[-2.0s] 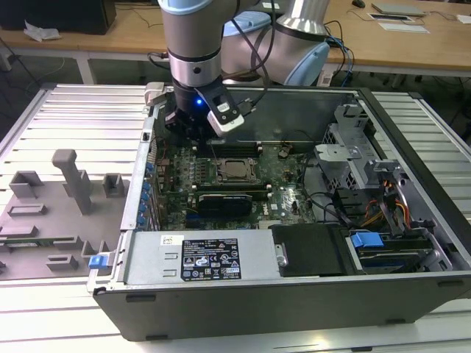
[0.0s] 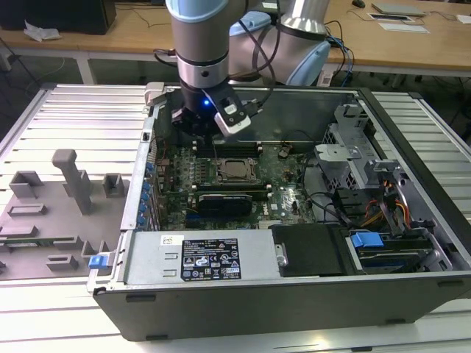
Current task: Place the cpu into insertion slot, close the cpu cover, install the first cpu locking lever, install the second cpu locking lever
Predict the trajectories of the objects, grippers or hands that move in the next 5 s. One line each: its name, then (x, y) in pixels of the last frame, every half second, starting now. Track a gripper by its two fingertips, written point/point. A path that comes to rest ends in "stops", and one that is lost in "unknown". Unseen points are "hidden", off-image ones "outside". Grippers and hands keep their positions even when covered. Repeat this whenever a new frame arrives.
first metal CPU locking lever: (214, 148) (225, 150) (233, 152) stops
gripper: (210, 146)/(210, 146) (225, 146)/(225, 146) (232, 146)/(232, 146) (233, 147)/(233, 147) (235, 148)/(235, 148) (237, 149)/(237, 149) stops

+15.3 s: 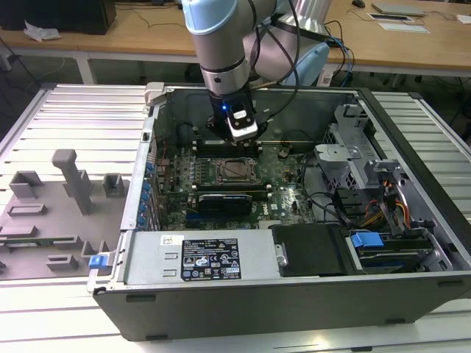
gripper: (243, 153)/(243, 153) (238, 154)/(238, 154) (238, 155)/(238, 155) (239, 154)/(238, 154) (239, 158)/(239, 158) (240, 161)/(239, 160) (235, 161)/(235, 161) stops

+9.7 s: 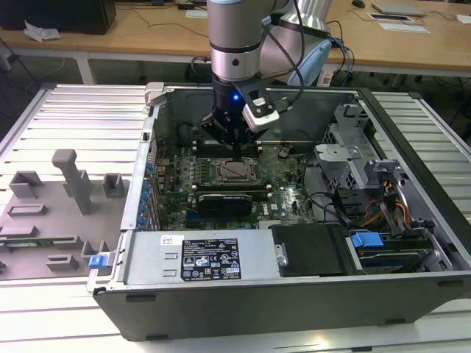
gripper: (238, 158)/(237, 158) (238, 160)/(238, 160) (238, 162)/(238, 162) (238, 164)/(238, 164) (239, 168)/(239, 168) (239, 172)/(239, 172) (239, 174)/(238, 174) (239, 174)/(238, 174) (238, 175)/(237, 175) stops

